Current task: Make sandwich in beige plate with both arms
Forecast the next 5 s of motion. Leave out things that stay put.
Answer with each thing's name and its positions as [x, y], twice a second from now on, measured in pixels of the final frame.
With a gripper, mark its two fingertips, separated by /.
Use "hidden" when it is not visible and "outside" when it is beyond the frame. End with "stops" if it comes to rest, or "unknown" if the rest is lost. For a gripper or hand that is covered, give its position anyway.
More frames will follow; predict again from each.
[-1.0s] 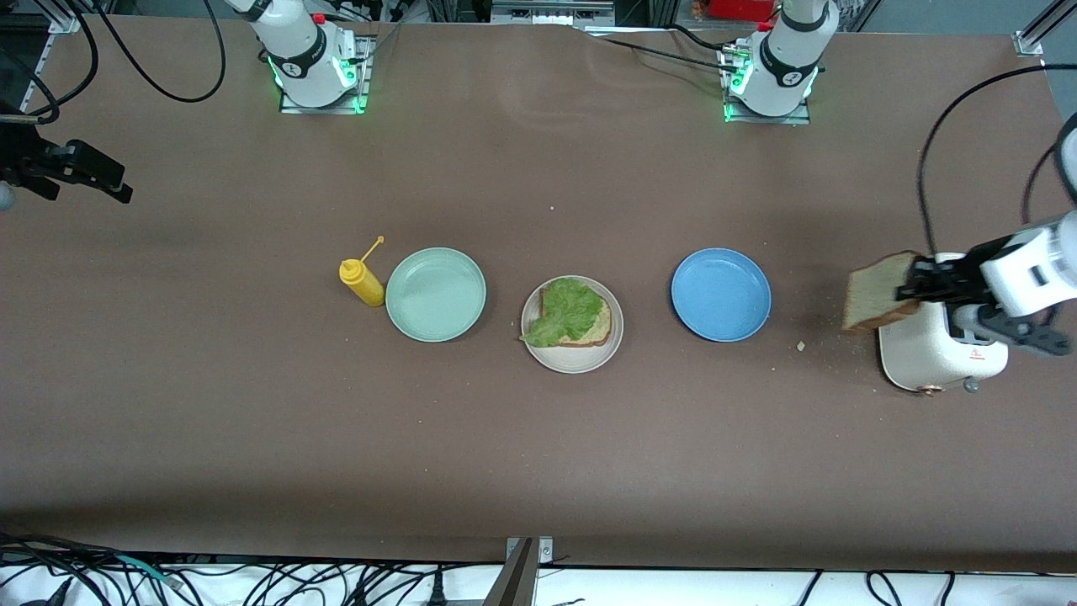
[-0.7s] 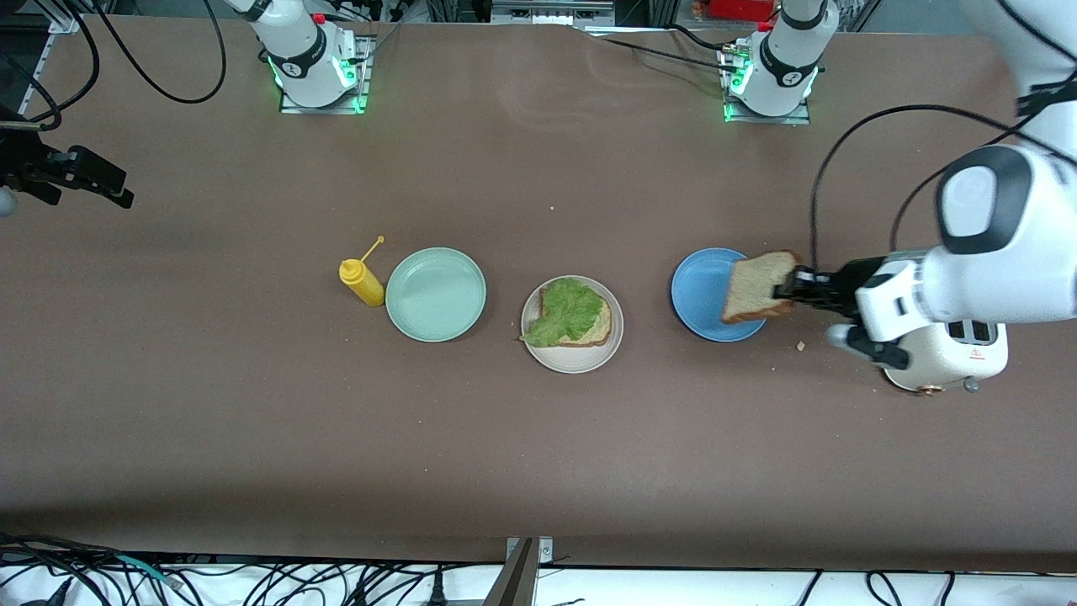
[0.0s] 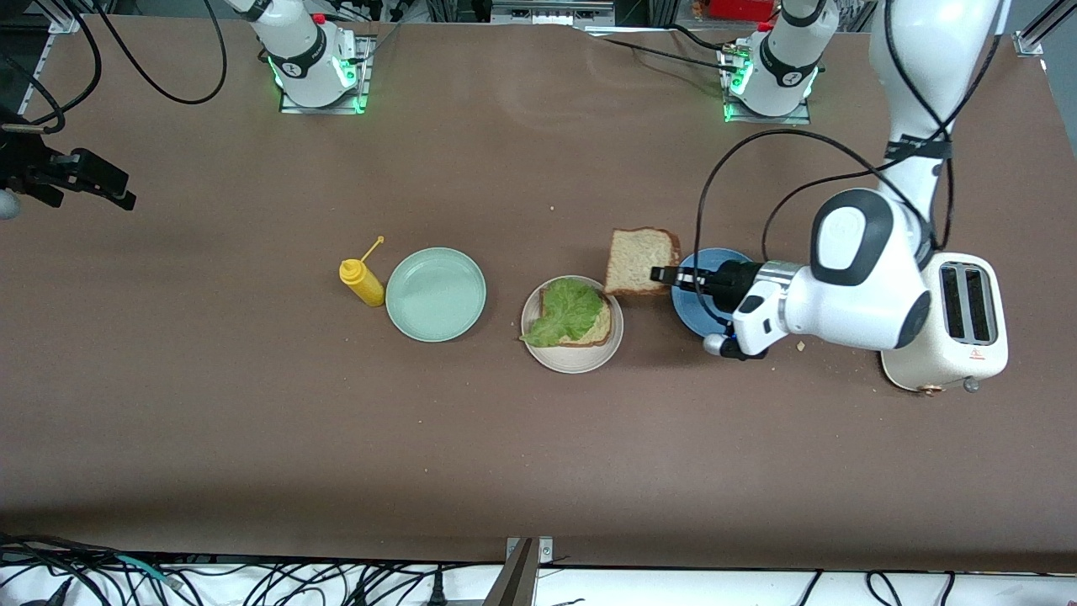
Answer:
slice of bread: [643, 261] [598, 287] [565, 298] [564, 296] [565, 301] stops
robot's left gripper: [646, 272]/[649, 272] [601, 300]/[604, 300] [567, 308]/[571, 308] [566, 308]/[569, 308] [566, 309]/[573, 310] [568, 313]/[592, 317] [580, 329]/[609, 332] [631, 364]/[660, 363] [708, 382]/[745, 380] [776, 356]/[823, 357] [838, 318]/[894, 321]

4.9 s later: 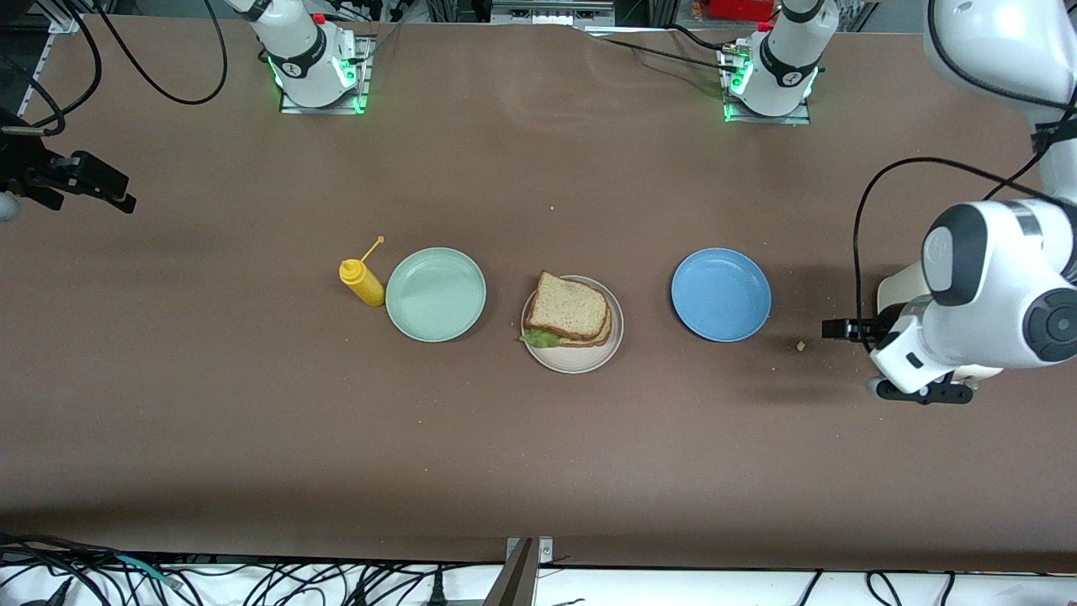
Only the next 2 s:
robot's left gripper: [826, 329]/[880, 332] [875, 290]/[936, 292] [930, 258]/[997, 259] [958, 241]/[1028, 243] [910, 235]/[980, 241]

